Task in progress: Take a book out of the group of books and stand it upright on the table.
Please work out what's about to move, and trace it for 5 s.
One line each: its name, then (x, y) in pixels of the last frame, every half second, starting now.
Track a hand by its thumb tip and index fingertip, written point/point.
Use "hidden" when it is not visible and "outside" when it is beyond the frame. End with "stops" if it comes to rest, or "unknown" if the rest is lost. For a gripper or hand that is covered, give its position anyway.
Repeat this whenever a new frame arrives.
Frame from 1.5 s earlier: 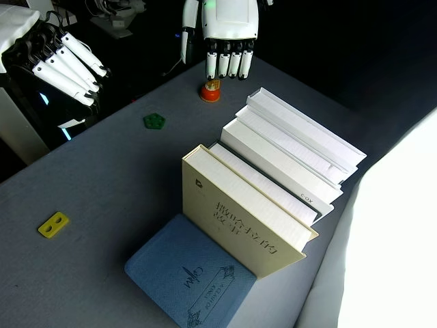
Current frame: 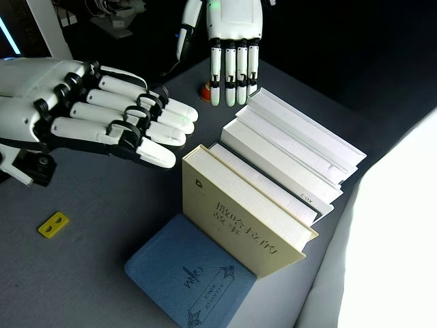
black hardcover book: (251, 200) (251, 200) (251, 200) (241, 192) (224, 180) (209, 170) (199, 170) (197, 181) (196, 186) stops
left robot hand: (145, 89)/(197, 115) (174, 90)/(227, 121) (187, 98)/(237, 132) (177, 97)/(217, 136) (159, 88)/(188, 131) (140, 90)/(169, 127) (138, 112)/(153, 143) (124, 138)/(139, 166) (109, 128)/(127, 159) (89, 101)/(126, 137) (70, 99)/(83, 137)
right robot hand: (179, 59)/(215, 105) (178, 59)/(216, 105) (178, 59)/(215, 105) (178, 59)/(215, 105) (180, 59)/(216, 105) (180, 59)/(216, 105) (180, 59)/(216, 105) (180, 59)/(216, 106) (180, 59)/(216, 105) (178, 59)/(213, 102) (183, 62)/(215, 83)

